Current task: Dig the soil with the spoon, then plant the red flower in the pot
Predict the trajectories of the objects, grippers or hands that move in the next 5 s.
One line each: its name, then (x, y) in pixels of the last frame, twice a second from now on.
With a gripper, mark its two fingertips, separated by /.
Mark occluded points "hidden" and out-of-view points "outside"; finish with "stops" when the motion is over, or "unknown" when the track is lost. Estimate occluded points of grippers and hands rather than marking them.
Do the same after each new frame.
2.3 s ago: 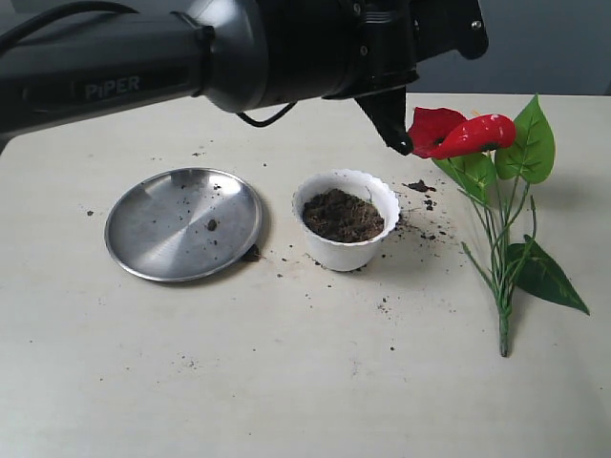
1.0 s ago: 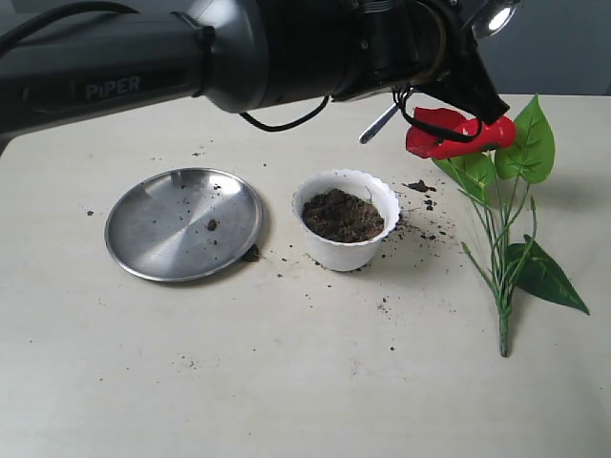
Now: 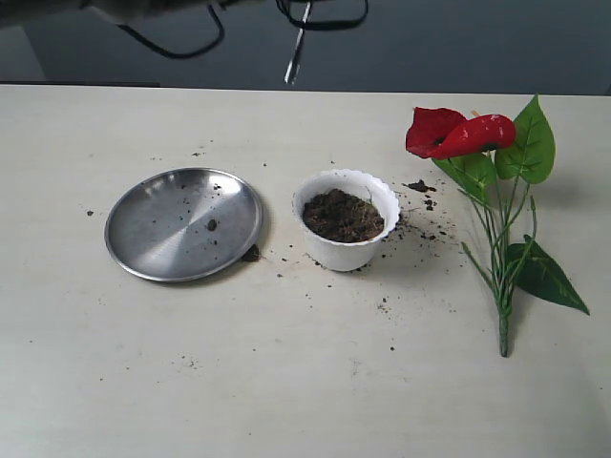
metal spoon: (305, 19) hidden (124, 23) (35, 55) (96, 53) (128, 53) (118, 55) (158, 136) (170, 193) (178, 209) (179, 215)
robot's left gripper: outside outside outside outside outside outside (140, 10)/(144, 11) (176, 114)/(179, 115) (181, 180)/(184, 180) (184, 199)/(187, 198) (183, 210)/(186, 210)

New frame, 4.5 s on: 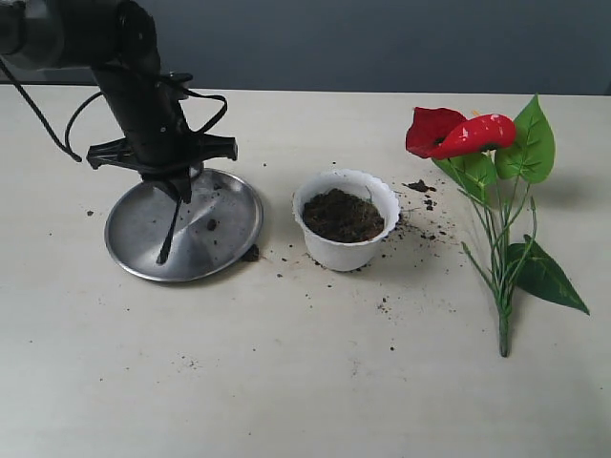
metal spoon: (178, 209) (179, 215) (181, 222) (182, 225) stops
robot's left gripper: (184, 199)/(187, 198) (183, 210)/(186, 210) (184, 212)/(187, 212) (185, 216)/(188, 216) (185, 218)/(188, 218) (177, 221)/(206, 221) (155, 204)/(205, 210) (173, 126)/(176, 126) (143, 1)/(144, 1) outside outside

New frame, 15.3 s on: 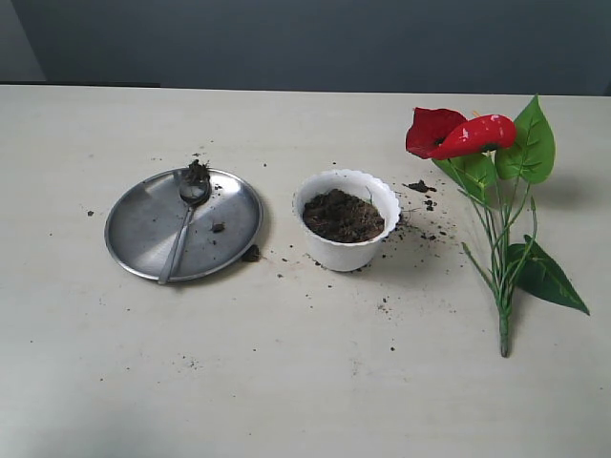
robot's right gripper: outside outside outside outside (516, 61)/(572, 91) (495, 59)/(554, 84) (458, 121)/(526, 117) (466, 153)/(533, 147) (483, 169)/(550, 158) (477, 170)/(564, 154) (453, 171)/(539, 166)

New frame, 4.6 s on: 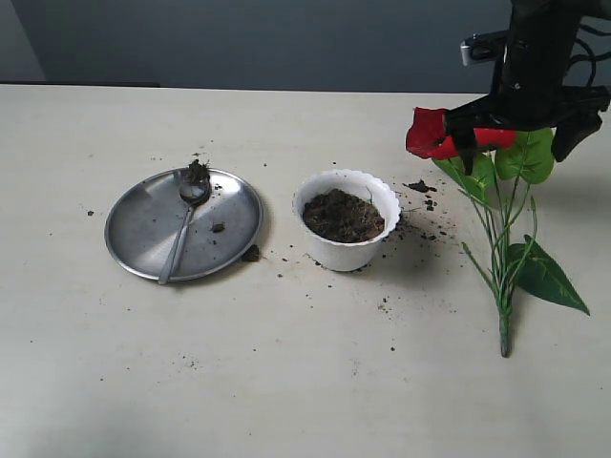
robot's right gripper: (469, 171)/(556, 158) (456, 174)/(543, 168) (448, 215)/(530, 210) (457, 232)/(538, 225) (444, 232)/(525, 233) (449, 196)/(534, 197) (486, 190)/(578, 201) (466, 194)/(550, 203) (453, 199)/(532, 211) (454, 193)/(533, 201) (450, 191)/(526, 197)

